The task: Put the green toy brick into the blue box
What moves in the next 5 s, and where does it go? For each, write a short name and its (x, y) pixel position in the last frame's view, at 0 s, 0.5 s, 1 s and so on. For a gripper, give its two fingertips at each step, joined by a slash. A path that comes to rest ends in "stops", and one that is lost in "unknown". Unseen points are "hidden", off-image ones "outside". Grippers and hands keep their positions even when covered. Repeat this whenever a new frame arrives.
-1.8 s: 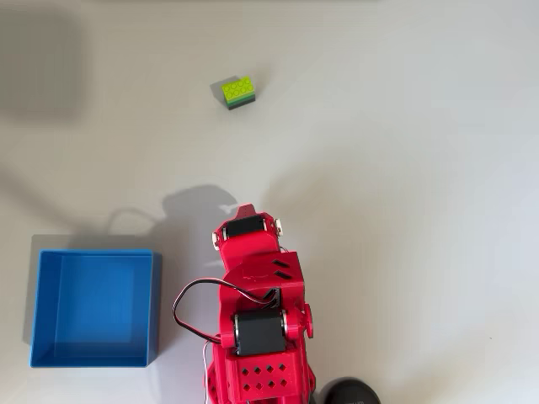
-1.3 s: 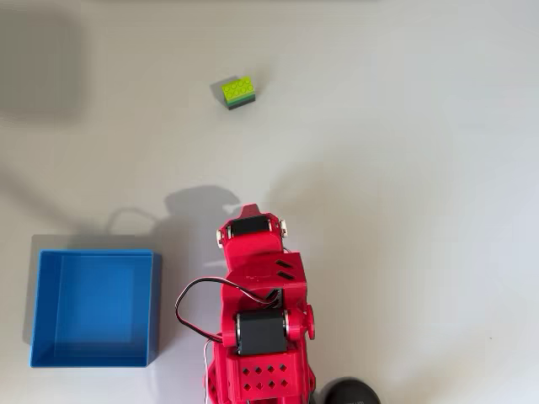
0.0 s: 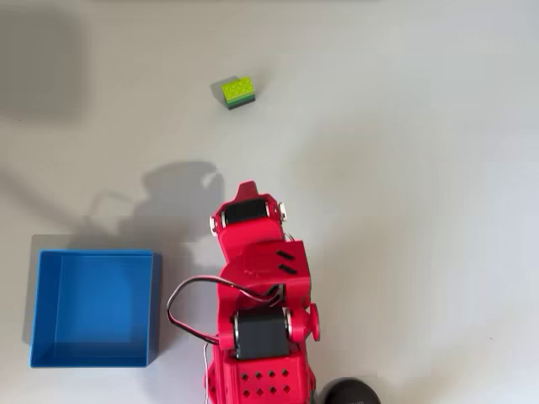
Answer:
red robot gripper: (247, 183)/(248, 194) (243, 131)/(246, 149) (239, 79)/(244, 104) (238, 67)/(245, 105) (237, 71)/(244, 106) (237, 79)/(243, 106) (237, 86)/(242, 105) (235, 85)/(240, 105) (219, 83)/(225, 104) (178, 97)/(185, 116) (135, 165)/(145, 180)

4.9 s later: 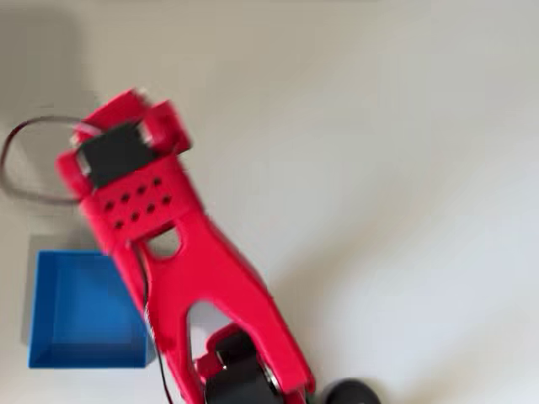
red robot gripper: (140, 148)/(150, 164) (113, 231)/(127, 243) (103, 274)/(119, 284) (103, 291)/(120, 300) (94, 291)/(125, 311) (121, 247)/(144, 267) (147, 203)/(164, 224) (196, 182)/(204, 201) (246, 198)/(248, 211) (248, 208)/(249, 216) (248, 204)/(249, 213)

